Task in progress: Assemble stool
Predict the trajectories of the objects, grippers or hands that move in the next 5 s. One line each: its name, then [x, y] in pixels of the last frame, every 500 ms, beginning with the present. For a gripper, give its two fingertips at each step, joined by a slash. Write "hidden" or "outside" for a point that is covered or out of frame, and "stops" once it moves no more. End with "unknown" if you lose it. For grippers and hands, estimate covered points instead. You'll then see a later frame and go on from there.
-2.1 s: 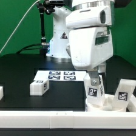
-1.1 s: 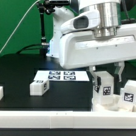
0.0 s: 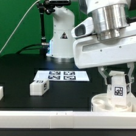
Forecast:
white stool leg: [119, 92] [121, 92] [123, 93] [125, 94] stops
gripper: [112, 84]/[126, 83] [115, 84]/[127, 84] [117, 83]/[126, 84] [113, 80]/[133, 80] [109, 80]/[135, 77] [112, 80]/outside [117, 80]/outside [120, 80]/outside [126, 80]/[135, 73] [129, 83]/[127, 77] [134, 89]/[120, 83]

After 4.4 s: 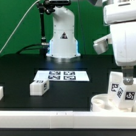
white stool leg: [126, 95] [126, 95] [126, 95] [126, 95] [126, 96] [126, 96] [127, 96] [126, 95] [123, 94] [121, 94] [121, 94]
white stool leg: [115, 88] [115, 88] [116, 88] [116, 88] [116, 88] [115, 88] [115, 87] [110, 87] [110, 87] [112, 87] [113, 87]
gripper: [128, 83]/[128, 77] [133, 87]/[122, 81] [131, 90]/[119, 85] [128, 89]/[121, 85] [124, 89]/[123, 85] [123, 89]/[131, 85] [122, 88]/[134, 85] [118, 87]/[133, 85] [117, 86]/[132, 86] [115, 86]/[128, 86] [117, 85]/[126, 86]

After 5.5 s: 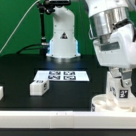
gripper: [120, 84]/[126, 86] [120, 82]/[130, 84] [117, 77]/outside [114, 75]/outside [111, 77]/outside [119, 80]/outside [121, 81]/[133, 75] [126, 87]/[129, 79] [125, 89]/[127, 84] [124, 89]/[126, 85] [121, 89]/[129, 85]

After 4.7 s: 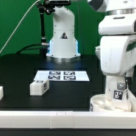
white stool leg: [120, 95] [122, 94] [126, 94] [126, 94] [127, 94] [128, 95] [129, 95] [128, 95] stops
white stool leg: [113, 87] [112, 87] [108, 87] [108, 87] [108, 87] [108, 87] [108, 87] stops
gripper: [123, 89]/[127, 85] [121, 88]/[131, 85] [121, 87]/[135, 86] [119, 86]/[135, 86] [120, 85]/[134, 86] [122, 84]/[132, 87] [126, 84]/[131, 87] [128, 84]/[127, 88] [130, 82]/[125, 89] [116, 73]/[116, 79] [113, 73]/[116, 79]

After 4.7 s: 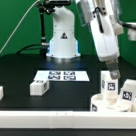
gripper: [116, 72]/[116, 78] [97, 75]/[104, 80] [71, 75]/[79, 78] [69, 76]/[85, 79] [66, 76]/[90, 77] [54, 79]/[81, 77] [27, 79]/[52, 78] [23, 83]/[46, 83] [22, 86]/[43, 86] [26, 83]/[48, 84] [27, 83]/[48, 83]

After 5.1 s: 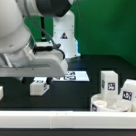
white stool leg: [40, 87] [40, 87] [40, 87] [42, 84] [45, 80] [48, 75] [53, 73] [57, 71] [61, 71] [63, 75] [64, 78]
gripper: [27, 83]/[47, 83] [27, 86]/[48, 86] [29, 87]/[48, 89] [30, 89]/[49, 90] [36, 89]/[45, 90] [41, 82]/[51, 83] [52, 70]/[62, 71] [53, 73]/[64, 73] [56, 74]/[67, 74] [59, 75]/[71, 76] [58, 77]/[70, 77]

